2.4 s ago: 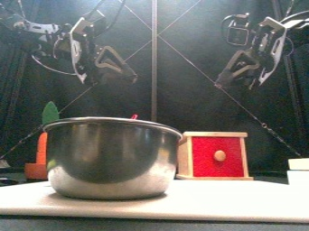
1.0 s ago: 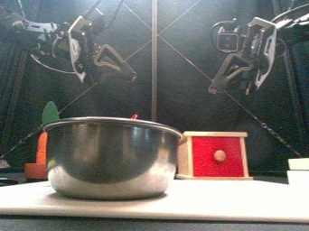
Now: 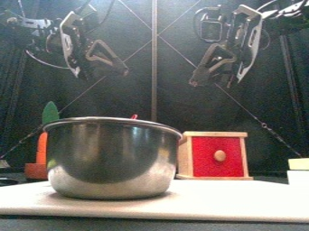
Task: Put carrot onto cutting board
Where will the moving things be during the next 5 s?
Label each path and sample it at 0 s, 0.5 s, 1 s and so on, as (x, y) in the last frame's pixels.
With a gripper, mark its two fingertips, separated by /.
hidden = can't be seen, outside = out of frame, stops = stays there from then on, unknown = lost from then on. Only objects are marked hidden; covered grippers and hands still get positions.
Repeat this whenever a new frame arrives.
orange toy carrot with green leaf: (48, 136) (48, 136) (48, 136) (48, 136) (48, 136) (48, 136) (48, 136) (48, 136) (49, 126) (81, 112) (127, 109)
left gripper: (128, 71)/(126, 75) (103, 75)/(101, 79) (90, 87)/(87, 91) (86, 90)/(83, 93) (82, 94)/(80, 97) (80, 100)/(77, 103) (79, 102)/(77, 105) (78, 103)/(76, 106) (78, 103)/(76, 106) (79, 103)/(77, 106) (81, 103)/(79, 106)
right gripper: (190, 82)/(195, 86) (154, 81)/(157, 86) (108, 90)/(114, 105) (78, 94)/(87, 108) (58, 99)/(69, 112) (45, 106)/(59, 118) (45, 113)/(54, 120) (46, 116)/(49, 119) (50, 102)/(53, 104) (82, 86)/(84, 89) (125, 82)/(127, 85)

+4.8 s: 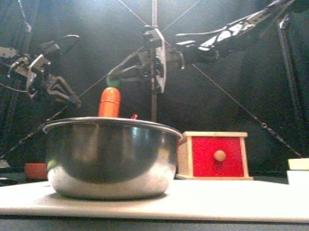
orange toy carrot with green leaf: (110, 103) (157, 115) (202, 127) (221, 148) (221, 162) (219, 167) (218, 171) (210, 172) (198, 172) stops
left gripper: (80, 103)/(78, 107) (82, 102)/(80, 105) (83, 100)/(81, 103) (84, 99)/(81, 102) (84, 99)/(81, 102) (83, 100)/(80, 104) (82, 101)/(80, 105) (82, 101)/(80, 105) (82, 101)/(80, 105) (82, 101)/(80, 105) (87, 92)/(84, 95)
right gripper: (109, 76)/(111, 79) (150, 88)/(152, 90) (181, 91)/(184, 94) (191, 116)/(195, 118) (192, 140)/(199, 142) (193, 151)/(206, 154) (195, 163)/(213, 166) (194, 163)/(216, 169) (187, 156)/(206, 169) (185, 139)/(201, 156) (189, 105)/(199, 122)

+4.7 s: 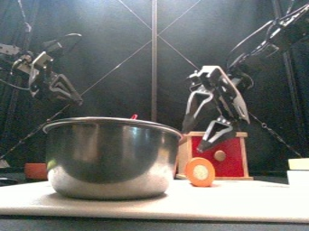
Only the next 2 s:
left gripper: (82, 101)/(80, 105) (90, 85)/(87, 89) (100, 71)/(98, 75) (102, 72)/(100, 75) (103, 72)/(101, 76)
right gripper: (184, 132)/(199, 150) (192, 85)/(199, 101) (193, 72)/(196, 84) (200, 89)/(203, 97) (207, 107)/(211, 109)

